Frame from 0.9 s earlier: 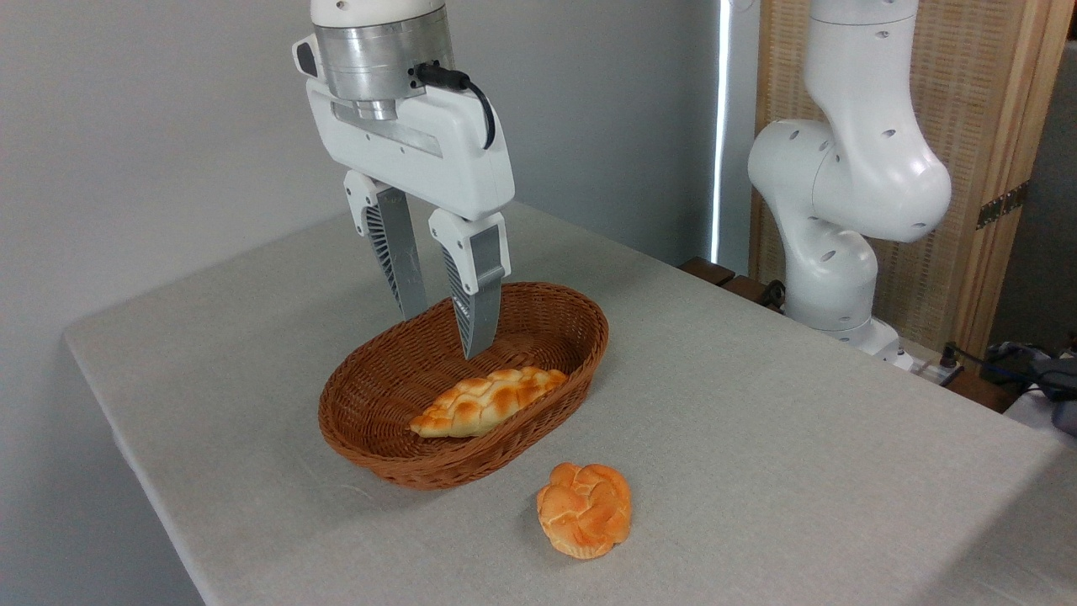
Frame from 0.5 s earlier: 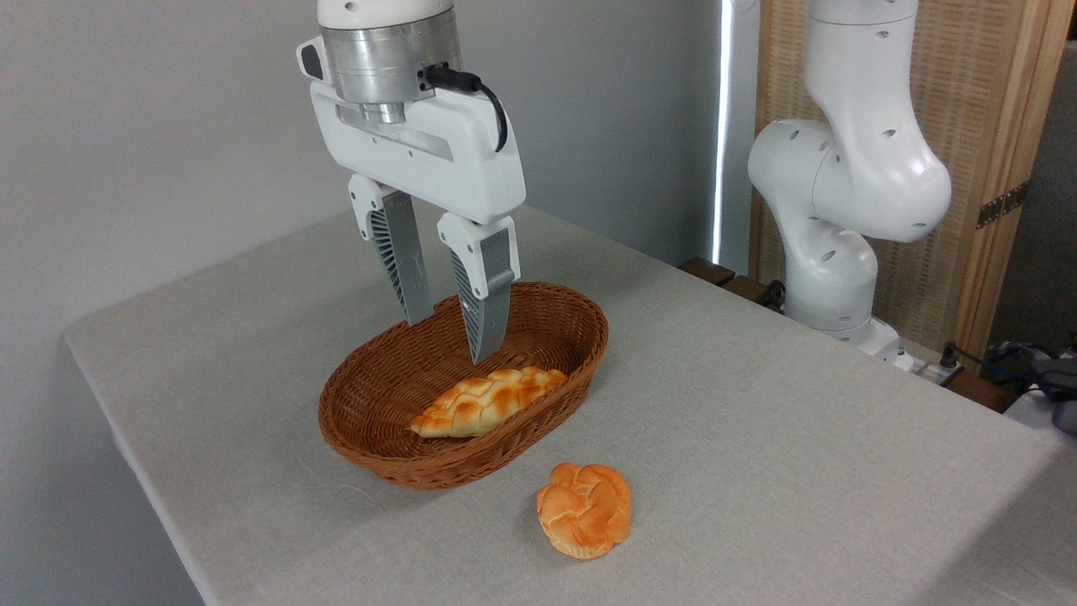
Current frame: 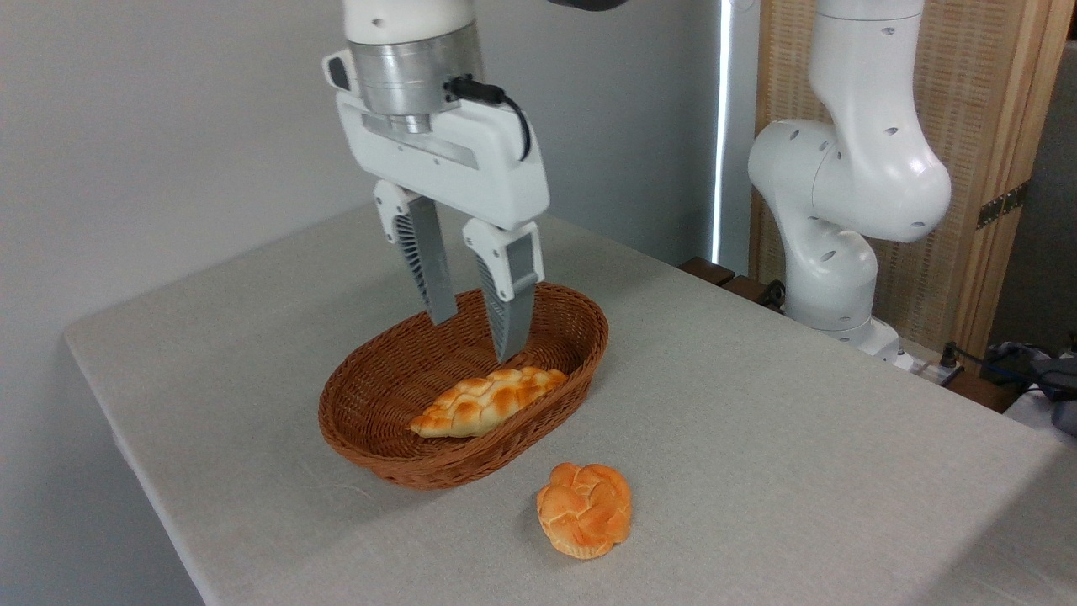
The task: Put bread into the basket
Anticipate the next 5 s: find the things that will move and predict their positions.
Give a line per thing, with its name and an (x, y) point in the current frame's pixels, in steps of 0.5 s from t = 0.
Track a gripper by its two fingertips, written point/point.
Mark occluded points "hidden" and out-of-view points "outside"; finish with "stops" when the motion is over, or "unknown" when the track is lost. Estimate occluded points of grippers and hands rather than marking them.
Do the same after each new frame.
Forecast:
round orange bread roll: (584, 510) (584, 510) (584, 510) (585, 510) (587, 510) (590, 510) (593, 509) (594, 509) (593, 510) (585, 506) (566, 492)
white gripper with grey fingers: (439, 325)/(503, 362) (487, 359)/(545, 406) (536, 394)/(587, 449) (549, 427)/(595, 483) (554, 460)/(594, 514) (559, 472)/(598, 524) (570, 478)/(607, 533) (575, 481)/(608, 534) (580, 490)/(609, 534) (581, 495)/(595, 518) (560, 477)/(575, 499)

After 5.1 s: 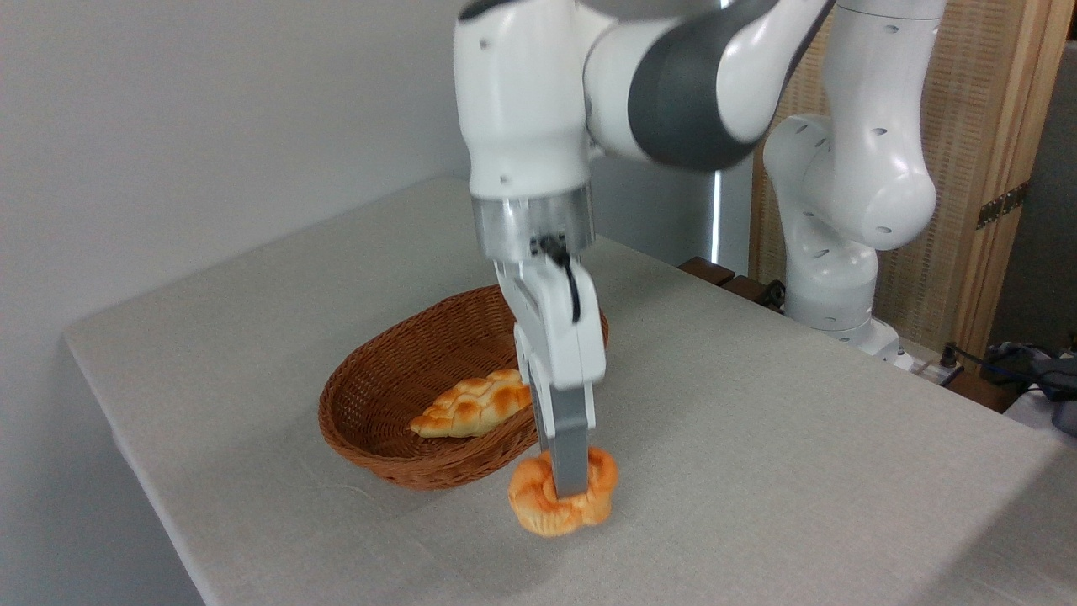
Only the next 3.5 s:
round orange bread roll: (562, 490) (505, 377) (456, 347) (458, 371) (449, 407) (422, 423) stops
white gripper with grey fingers: (555, 473)/(570, 495) (486, 357)/(518, 379) (436, 330)/(471, 347) (425, 340)/(475, 360) (414, 340)/(484, 366) (417, 333)/(484, 363) (428, 315)/(490, 348) (427, 312)/(487, 347)

